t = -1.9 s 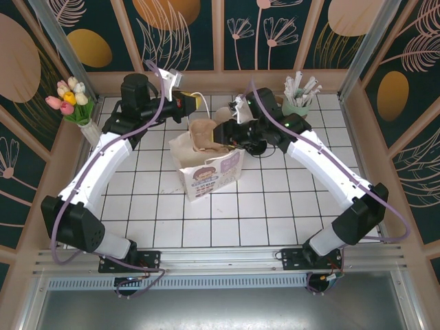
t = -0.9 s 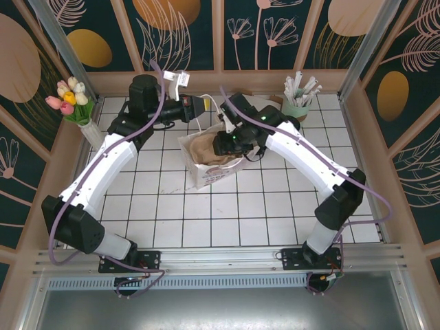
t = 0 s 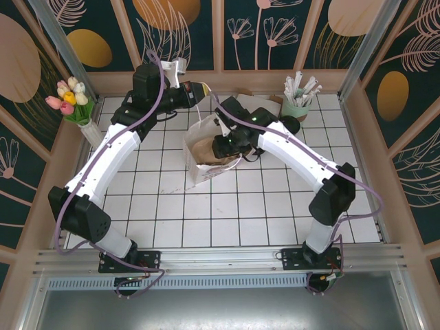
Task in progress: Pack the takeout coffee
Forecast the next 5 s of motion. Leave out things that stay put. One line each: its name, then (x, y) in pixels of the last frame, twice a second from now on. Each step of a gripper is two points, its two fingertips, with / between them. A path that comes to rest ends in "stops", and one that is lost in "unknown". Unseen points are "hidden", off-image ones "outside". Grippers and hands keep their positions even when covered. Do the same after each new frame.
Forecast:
robot's left gripper: (205, 89)/(205, 88) (202, 95)/(210, 96) (206, 129)/(214, 149) (233, 153)/(237, 173) (235, 169)/(235, 170) (236, 166)/(236, 170) (192, 121)/(214, 140) (174, 135)/(197, 132) (184, 136)/(198, 135) (188, 137)/(193, 136) (194, 136)/(194, 136)
robot's right gripper: (219, 153)/(228, 151) (217, 155)/(226, 153) (216, 155)/(225, 153) (216, 154)/(225, 152) (216, 155)/(225, 154) (218, 157)/(227, 156) (219, 161)/(228, 160) stops

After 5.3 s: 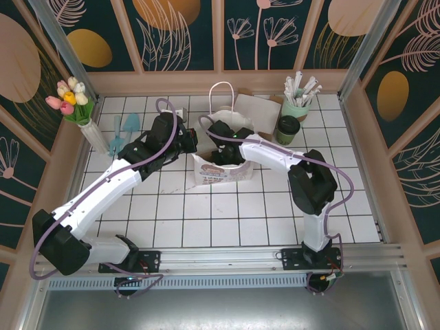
robot's right gripper: (219, 166)/(228, 165) (218, 169)/(226, 167) (216, 168)/(225, 167) (217, 169)/(226, 168) (216, 170)/(228, 168) (204, 162)/(223, 158) (204, 171)/(221, 158) (211, 164)/(218, 155) (218, 159)/(218, 159) (224, 166)/(224, 165) (225, 167)/(225, 167)

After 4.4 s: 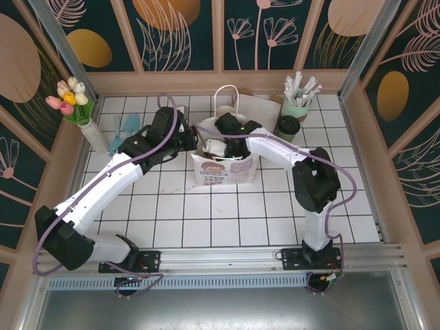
robot's right gripper: (224, 165)/(224, 165) (225, 166)/(225, 166) (228, 171)/(229, 170) (226, 167)/(226, 167) (226, 168)/(226, 167) (227, 171)/(227, 171) (227, 167)/(227, 167) (224, 169)/(224, 164) (219, 164)/(222, 148) (214, 151)/(223, 125) (239, 125)/(255, 103)

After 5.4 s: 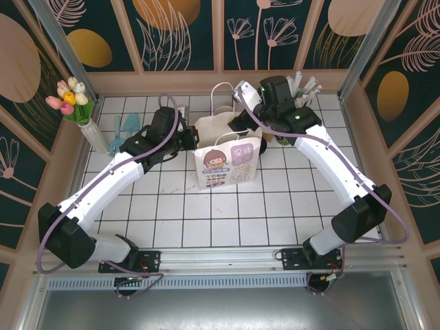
white printed paper bag: (227, 148) (229, 149) (230, 148) (231, 149) (227, 145) (224, 147) (227, 145) (225, 145) (223, 146) (221, 146) (216, 146)
robot's left gripper: (196, 136)/(196, 136) (200, 135)/(200, 135) (200, 132)/(200, 132) (203, 131)/(203, 131) (200, 118)/(202, 118) (205, 116)/(214, 117) (143, 111)/(171, 106) (134, 126)/(160, 115) (162, 163)/(179, 148) (178, 174)/(194, 158) (173, 167)/(188, 151)
robot's right gripper: (232, 120)/(250, 99) (225, 106)/(251, 94) (247, 104)/(272, 94) (242, 123)/(260, 106) (246, 129)/(249, 124) (241, 139)/(245, 136) (247, 134)/(247, 134) (245, 137)/(246, 136) (230, 134)/(247, 134) (250, 133)/(270, 133) (223, 158)/(239, 151)

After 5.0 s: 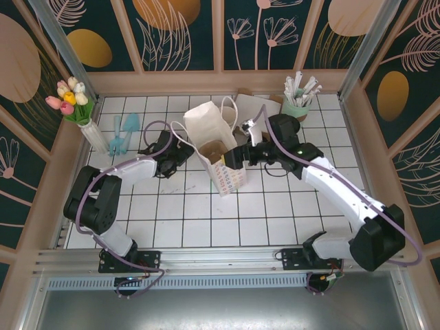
white printed paper bag: (216, 146) (211, 143) (215, 143) (215, 143) (200, 148) stops
brown pulp cup carrier: (214, 153) (210, 151) (213, 151) (213, 151) (203, 154) (200, 155) stops
robot's left gripper: (173, 167)/(188, 151) (164, 159)/(179, 142) (164, 161)/(180, 145) (164, 169)/(179, 152) (160, 174)/(175, 156) (165, 186)/(180, 168) (166, 187)/(182, 170) (135, 160)/(153, 143) (128, 154)/(146, 136) stops
robot's right gripper: (223, 158)/(239, 151) (214, 154)/(229, 147) (258, 137)/(277, 131) (245, 150)/(264, 155) (220, 156)/(239, 161) (214, 151)/(233, 156) (258, 130)/(281, 135) (282, 131)/(304, 136) (278, 125)/(300, 129) (277, 125)/(298, 128) (280, 127)/(299, 130)

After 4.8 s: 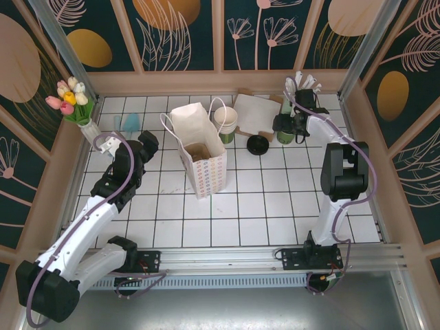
green coffee cup with black lid: (287, 130) (290, 143) (274, 156) (257, 168) (252, 174) stops
robot's left gripper: (129, 154)/(146, 136) (135, 149)/(152, 131) (134, 145)/(151, 127) (134, 145)/(152, 127) (137, 145)/(155, 128) stops
robot's right gripper: (278, 126)/(297, 129) (282, 139)/(301, 142) (249, 160)/(268, 160) (242, 171)/(261, 169) (241, 172)/(263, 170) (242, 172)/(266, 168) (244, 176)/(268, 173) stops

